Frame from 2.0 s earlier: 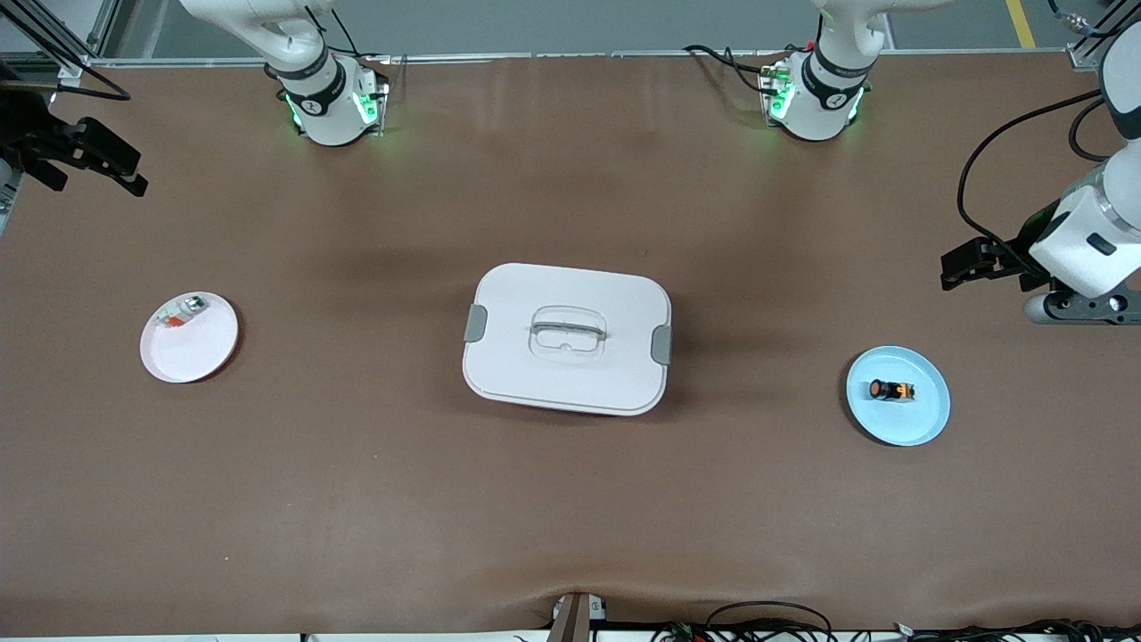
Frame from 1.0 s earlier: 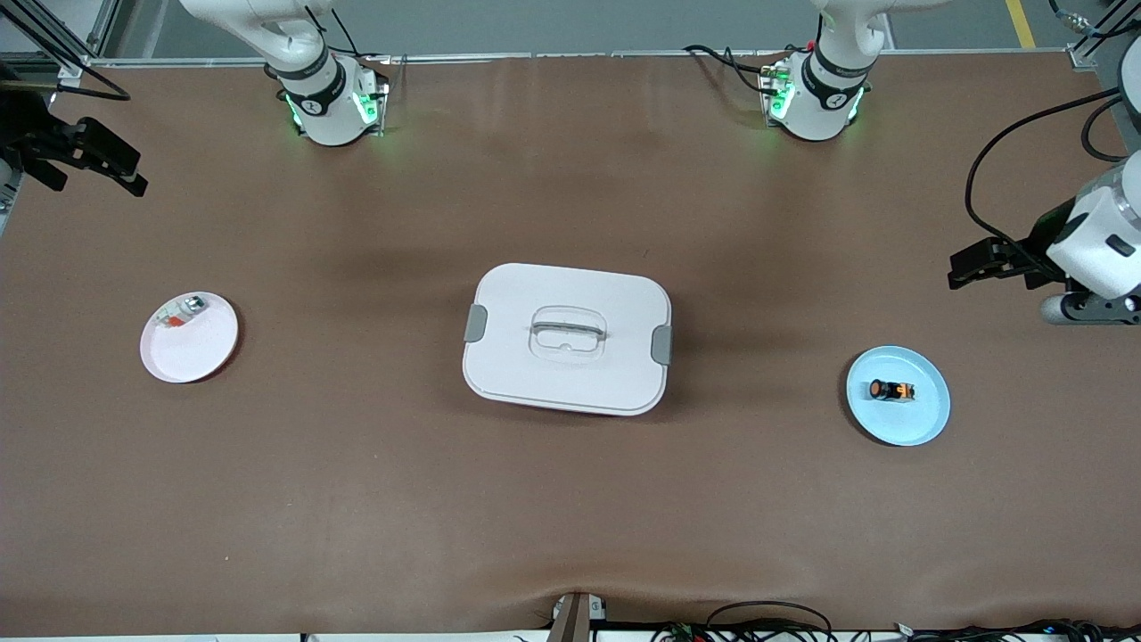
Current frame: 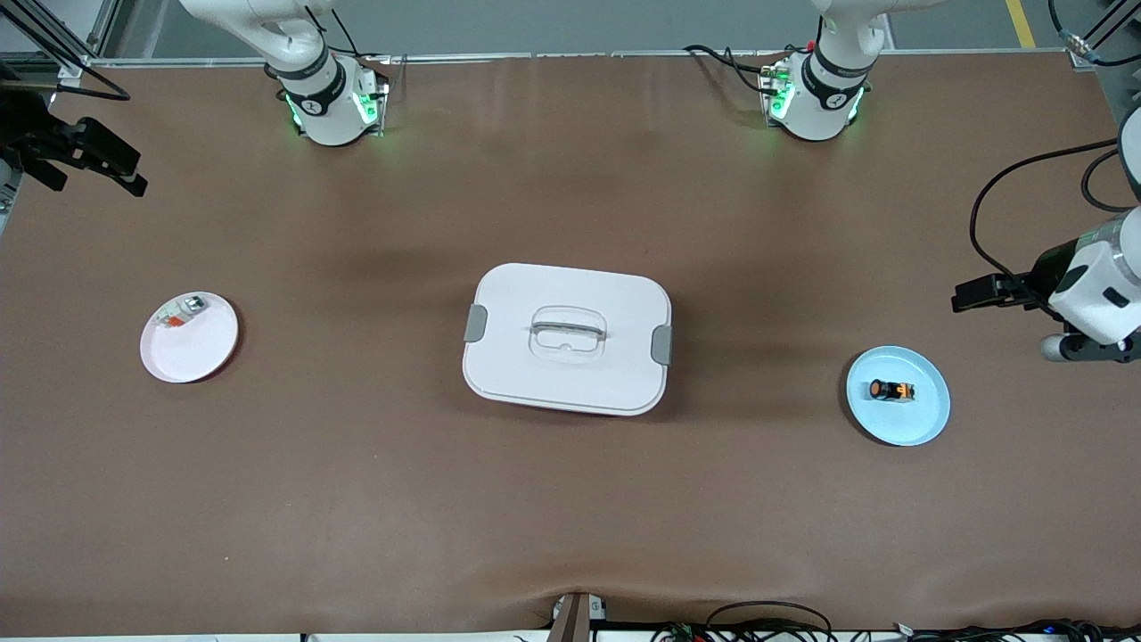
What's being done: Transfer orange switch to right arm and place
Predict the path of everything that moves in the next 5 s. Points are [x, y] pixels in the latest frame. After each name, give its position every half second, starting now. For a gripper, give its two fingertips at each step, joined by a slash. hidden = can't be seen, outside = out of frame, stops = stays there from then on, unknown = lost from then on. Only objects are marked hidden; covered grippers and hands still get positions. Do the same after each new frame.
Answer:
robot's left gripper: [956, 306]/[1021, 304] [933, 340]/[994, 343] [920, 370]/[976, 375] [904, 385]/[956, 391] [886, 390]/[935, 397] [875, 390]/[921, 396] [874, 386]/[920, 392] [870, 386]/[916, 393] [872, 389]/[913, 394] [875, 391]/[909, 396] [887, 399]/[923, 403]

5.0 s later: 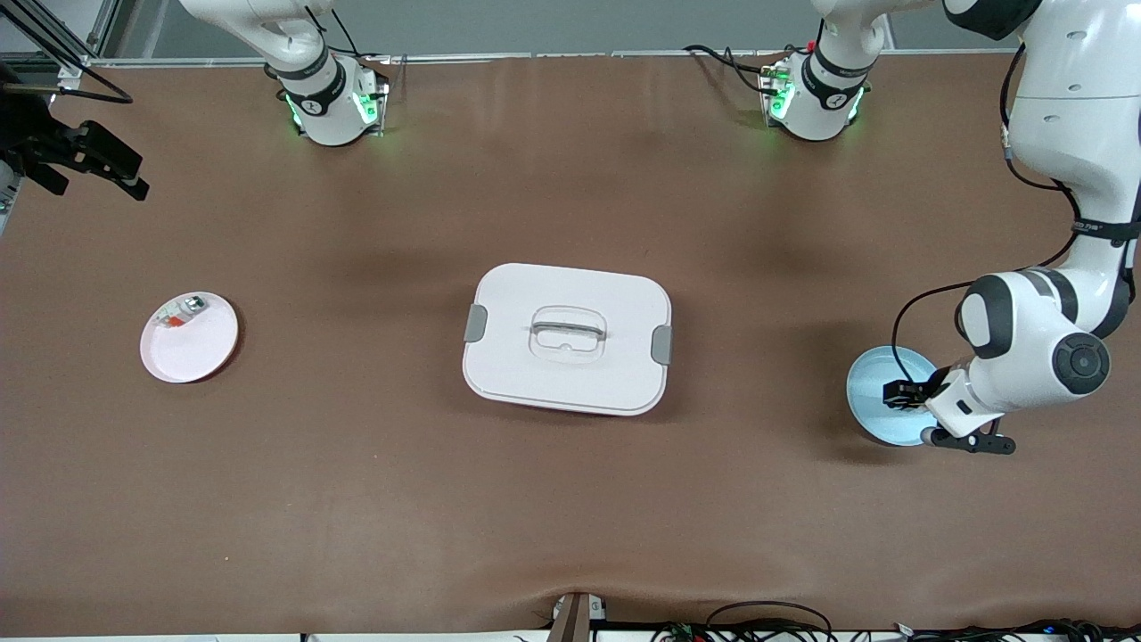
orange and black switch: [900, 396] hidden hidden hidden hidden hidden hidden hidden hidden [562, 216] [546, 219]
robot's left gripper: [887, 399]/[923, 403] [904, 390]/[942, 395] [915, 369]/[955, 372] [903, 339]/[943, 341] [900, 295]/[940, 294] [867, 272]/[906, 265] [790, 248]/[828, 235] [726, 242]/[761, 221] [641, 233]/[672, 205] [575, 240]/[597, 203] [517, 253]/[532, 212]
robot's right gripper: [68, 189]/[142, 193] [68, 190]/[142, 195] [72, 205]/[145, 210] [104, 268]/[173, 274] [101, 272]/[170, 277] [116, 286]/[184, 291] [118, 277]/[182, 282] [113, 231]/[165, 235] [153, 200]/[185, 196] [207, 199]/[226, 189] [320, 217]/[340, 195]

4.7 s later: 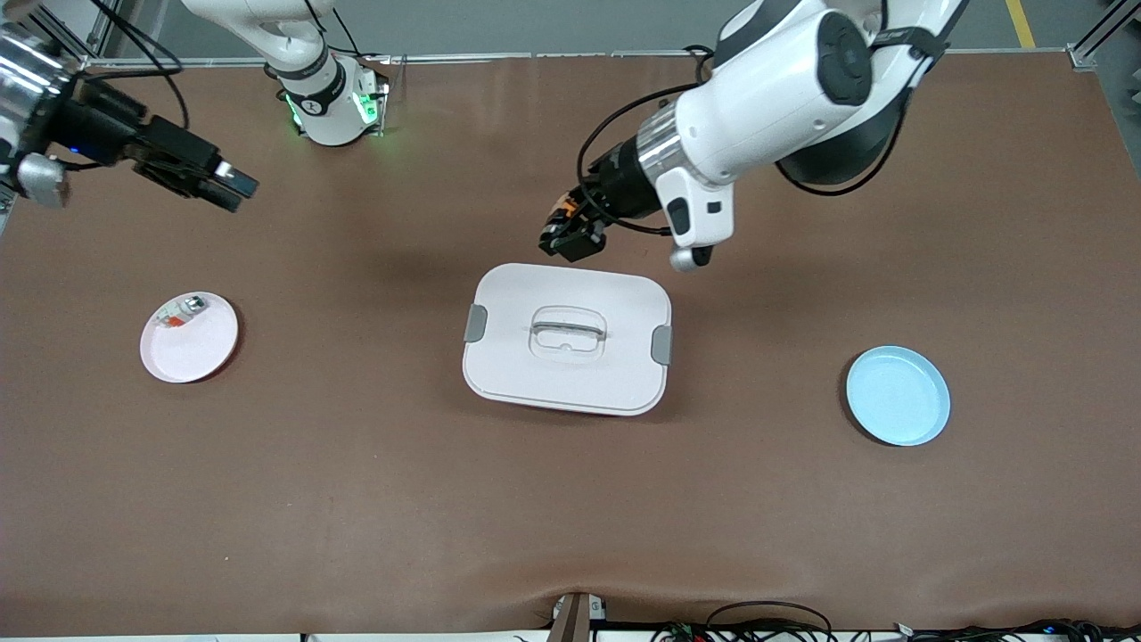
orange and black switch: [562, 216] [535, 221] [515, 225] [515, 225] [515, 225] [515, 225] [515, 225] [515, 226] [515, 235] [508, 291] [441, 297]
robot's left gripper: [545, 247]/[563, 206] [502, 252]/[516, 211] [501, 256]/[514, 215] [501, 257]/[514, 216] [501, 257]/[514, 216] [501, 257]/[514, 216] [501, 259]/[513, 217] [501, 260]/[514, 216] [502, 266]/[518, 211] [503, 268]/[520, 213] [536, 267]/[558, 214]
robot's right gripper: [241, 206]/[257, 192] [374, 220]/[400, 196] [434, 237]/[464, 218] [472, 230]/[504, 210] [495, 231]/[529, 210] [500, 231]/[534, 210] [521, 228]/[538, 217] [521, 227]/[539, 217] [522, 238]/[538, 227] [501, 275]/[518, 260] [453, 302]/[469, 285]

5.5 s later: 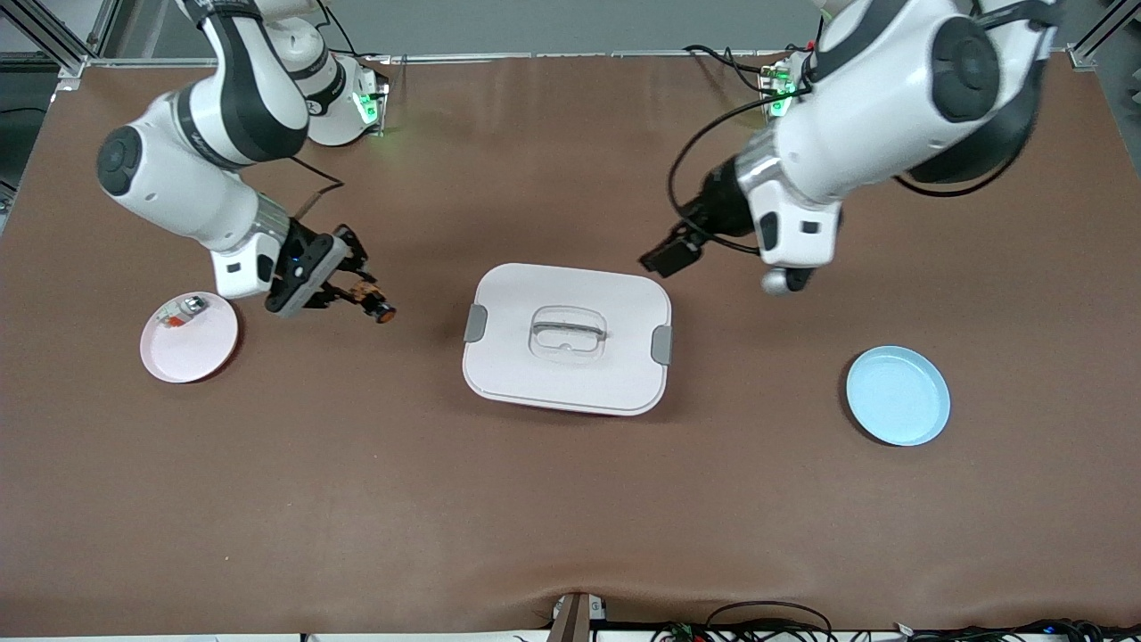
orange and black switch: [373, 303] [304, 285] [250, 275] [222, 277] [217, 292] [215, 312] [206, 329] [201, 339] stops
robot's left gripper: [643, 263]/[678, 217] [762, 261]/[810, 231] [873, 267]/[934, 260] [922, 255]/[998, 257] [937, 272]/[1010, 272] [946, 261]/[1017, 259] [950, 260]/[1022, 258] [956, 266]/[1027, 264] stops
robot's right gripper: [358, 299]/[373, 281] [283, 277]/[296, 256] [222, 280]/[230, 258] [198, 282]/[201, 262] [208, 297]/[210, 279] [200, 320]/[204, 302] [190, 334]/[193, 316] [183, 348]/[187, 330] [175, 362]/[184, 322] [171, 373]/[186, 328] [164, 363]/[186, 317]

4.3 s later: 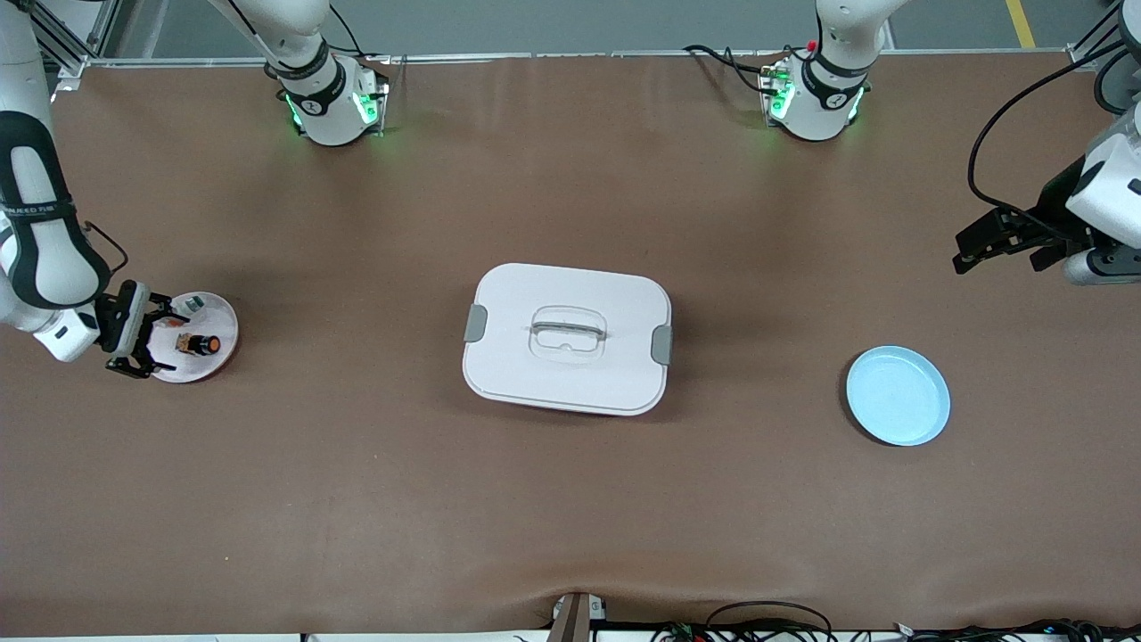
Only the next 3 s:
robot's right gripper: [172, 367]/[184, 322] [173, 372]/[191, 326] [149, 352]/[178, 307] [133, 327]/[178, 292] [116, 307]/[173, 286] [110, 293]/[175, 281] [83, 286]/[151, 282]

